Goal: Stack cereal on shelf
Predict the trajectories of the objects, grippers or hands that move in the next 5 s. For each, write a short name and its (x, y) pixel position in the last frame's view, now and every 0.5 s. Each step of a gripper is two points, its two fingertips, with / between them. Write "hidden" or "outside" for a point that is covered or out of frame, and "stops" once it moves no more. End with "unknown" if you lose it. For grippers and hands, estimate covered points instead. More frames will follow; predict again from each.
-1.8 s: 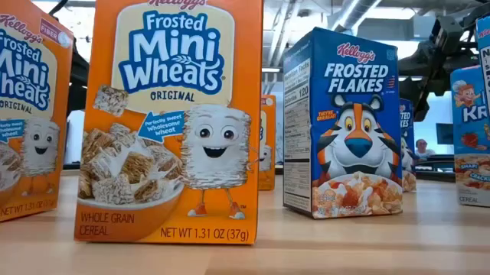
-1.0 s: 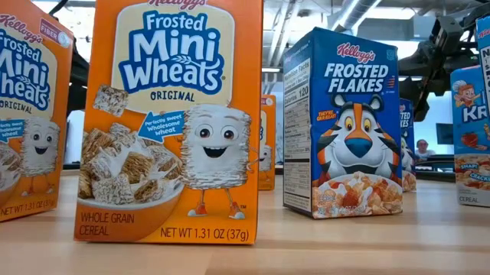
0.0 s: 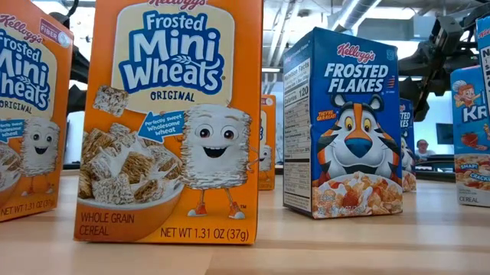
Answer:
robot's left gripper: (118, 98)/(119, 85) (122, 63)/(118, 42) outside (139, 11)/outside (155, 65)/(140, 49) (148, 102)/(131, 93) (144, 108)/(132, 102) (142, 107)/(135, 103) (158, 61)/(153, 52) outside outside
robot's right gripper: (376, 74)/(373, 89) (375, 70)/(373, 88) (378, 42)/(371, 67) (379, 37)/(371, 67) (378, 39)/(371, 69) (377, 46)/(371, 75) (376, 48)/(370, 78) (376, 48)/(370, 78) (381, 23)/(373, 52) outside/(332, 9) outside

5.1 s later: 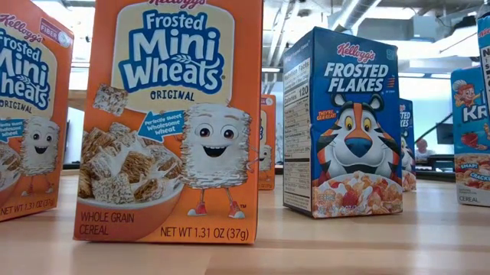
robot's left gripper: outside outside outside (206, 2)/outside outside outside outside outside outside outside outside
robot's right gripper: outside outside outside/(209, 13) outside/(214, 16) (208, 8)/(213, 24) (210, 10)/(213, 18) outside outside outside outside outside

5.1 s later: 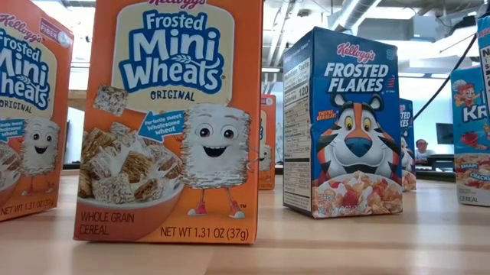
robot's left gripper: outside outside outside outside (232, 10)/(231, 2) (250, 66)/(249, 60) (235, 56)/(233, 50) (243, 73)/(243, 69) (242, 80)/(243, 75) (243, 88)/(243, 83) (240, 87)/(240, 82)

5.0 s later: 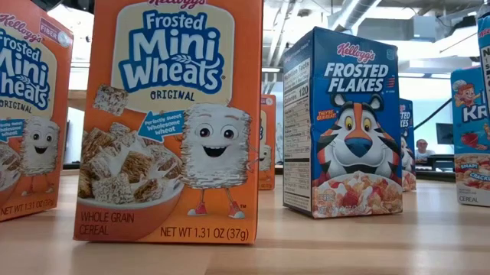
robot's left gripper: (240, 87)/(240, 82) (240, 91)/(240, 86) (240, 91)/(240, 86) (241, 96)/(241, 89) (237, 97)/(236, 88) (235, 96)/(232, 83) (219, 95)/(216, 82) (216, 83)/(216, 73) (217, 84)/(220, 76) (218, 84)/(221, 77) (227, 85)/(230, 78)
robot's right gripper: outside outside outside outside outside outside outside outside/(259, 7) (246, 55)/(258, 61) (240, 62)/(252, 68) (245, 67)/(257, 71)

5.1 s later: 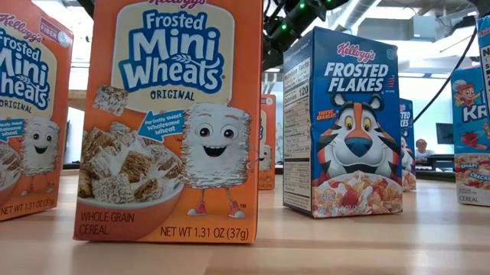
robot's right gripper: (246, 67)/(258, 71) (244, 71)/(256, 74) (241, 76)/(251, 77) (243, 77)/(250, 79) (240, 73)/(244, 76) (246, 70)/(249, 74) (245, 70)/(246, 72) (245, 73)/(245, 75) (244, 75)/(245, 77) stops

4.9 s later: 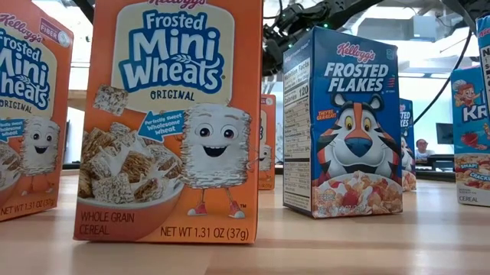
light blue Rice Krispies box: (485, 136) (485, 136) (485, 136) (485, 136) (485, 136) (485, 136) (485, 136) (485, 136) (485, 136) (479, 136) (472, 136)
robot's left gripper: (222, 87)/(222, 75) (220, 86)/(219, 75) (205, 16)/(198, 0) outside outside (163, 18)/outside (202, 3)/outside outside outside (207, 1)/outside (207, 1)/outside
robot's right gripper: (244, 73)/(246, 78) (255, 77)/(257, 82) (298, 57)/(299, 66) (333, 42)/(334, 58) (370, 28)/(367, 52) (414, 15)/(411, 46) (473, 14)/(445, 53) outside outside outside outside

